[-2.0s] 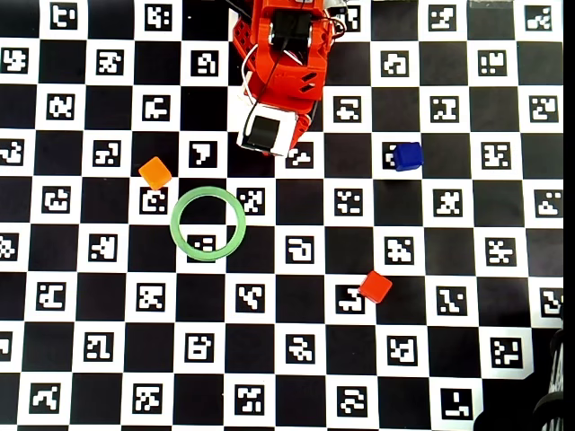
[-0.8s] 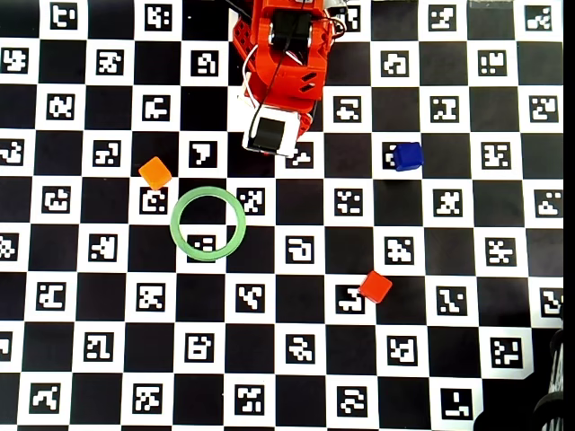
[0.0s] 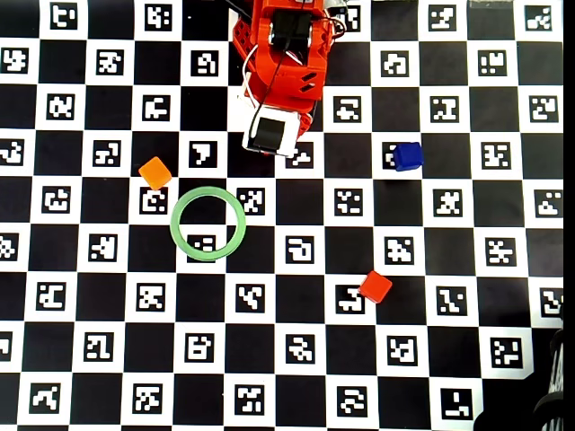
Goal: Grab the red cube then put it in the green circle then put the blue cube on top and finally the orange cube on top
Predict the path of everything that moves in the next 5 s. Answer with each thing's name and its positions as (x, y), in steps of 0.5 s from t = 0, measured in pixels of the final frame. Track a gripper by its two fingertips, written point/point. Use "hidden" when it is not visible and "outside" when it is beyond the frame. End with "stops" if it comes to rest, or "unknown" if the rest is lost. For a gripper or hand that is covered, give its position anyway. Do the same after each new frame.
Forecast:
red robot gripper: (268, 153)/(270, 149) (268, 153)/(270, 149) (271, 154)/(272, 150) (289, 156)/(287, 152) (327, 172)/(323, 167) (371, 215)/(366, 211) (399, 247)/(382, 236) (419, 287)/(381, 257) (412, 310)/(383, 264) (412, 318)/(393, 262) (397, 320)/(388, 267)

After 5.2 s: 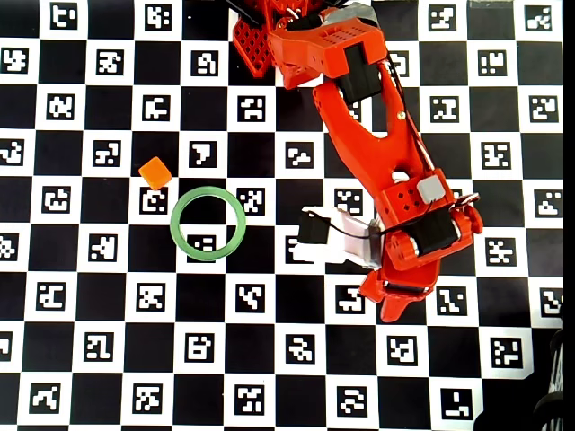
red robot gripper: (388, 320)/(383, 270) (377, 318)/(381, 270) (365, 317)/(379, 270) (354, 315)/(377, 269) (357, 319)/(380, 273) (358, 322)/(381, 276) (363, 311)/(382, 276) (369, 299)/(381, 276) (346, 287)/(356, 263) (306, 268)/(313, 243) (267, 248)/(271, 222)

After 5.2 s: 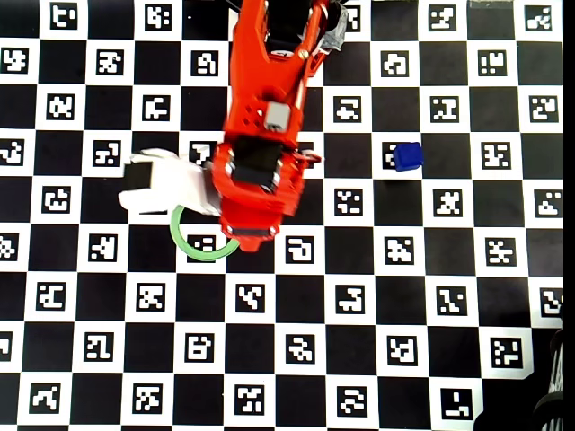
red robot gripper: (252, 241)/(254, 214) (233, 215)/(236, 189) (224, 219)/(224, 193) (212, 234)/(212, 208) (208, 235)/(208, 210) (207, 234)/(207, 209) (207, 234)/(207, 209) (206, 239)/(206, 208) (205, 260)/(207, 206) (208, 261)/(213, 205) (212, 262)/(219, 204)

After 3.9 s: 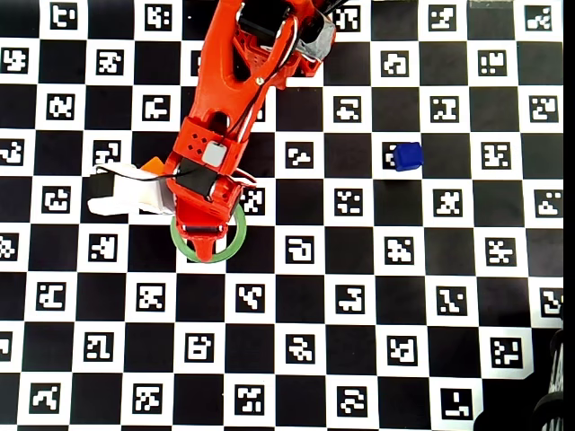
red robot gripper: (204, 260)/(206, 207) (208, 261)/(212, 205) (211, 262)/(218, 204) (215, 263)/(224, 203) (278, 256)/(292, 194) (379, 227)/(382, 165) (434, 201)/(427, 140) (424, 200)/(422, 142) (420, 191)/(419, 136) (422, 191)/(418, 136) (421, 191)/(413, 137)

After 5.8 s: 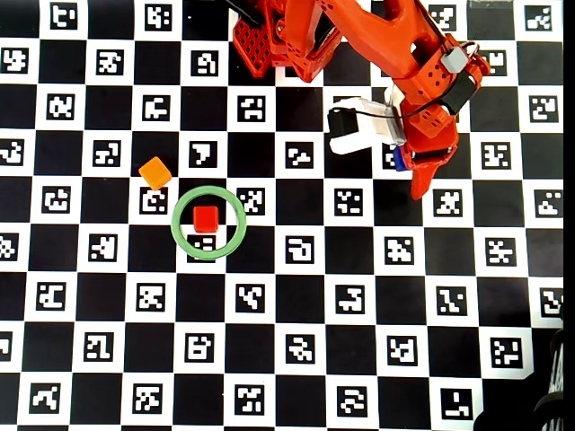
blue cube: (408, 156) (408, 156) (405, 153) (401, 154) (396, 155) hidden hidden hidden hidden hidden hidden
red robot gripper: (416, 198)/(405, 142) (416, 197)/(404, 143) (409, 165)/(402, 141) (406, 167)/(399, 142) (385, 187)/(380, 160) (331, 218)/(327, 190) (261, 225)/(258, 198) (209, 226)/(208, 199) (204, 233)/(205, 207) stops

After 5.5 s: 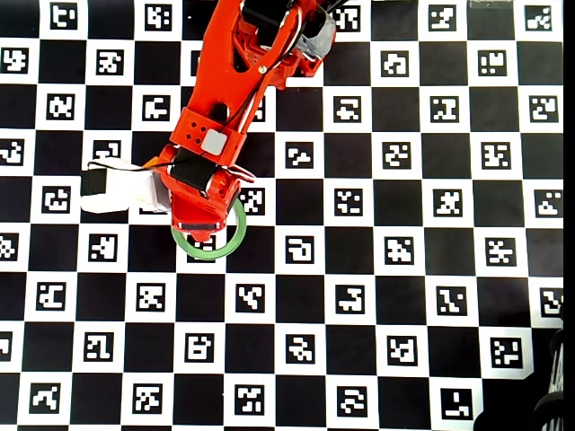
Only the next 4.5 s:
red robot gripper: (203, 231)/(204, 205) (204, 236)/(205, 204) (204, 242)/(205, 203) (204, 248)/(206, 202) (204, 254)/(206, 201) (207, 245)/(208, 192) (205, 231)/(207, 178) (183, 220)/(187, 165) (159, 214)/(164, 158) (146, 211)/(152, 157)

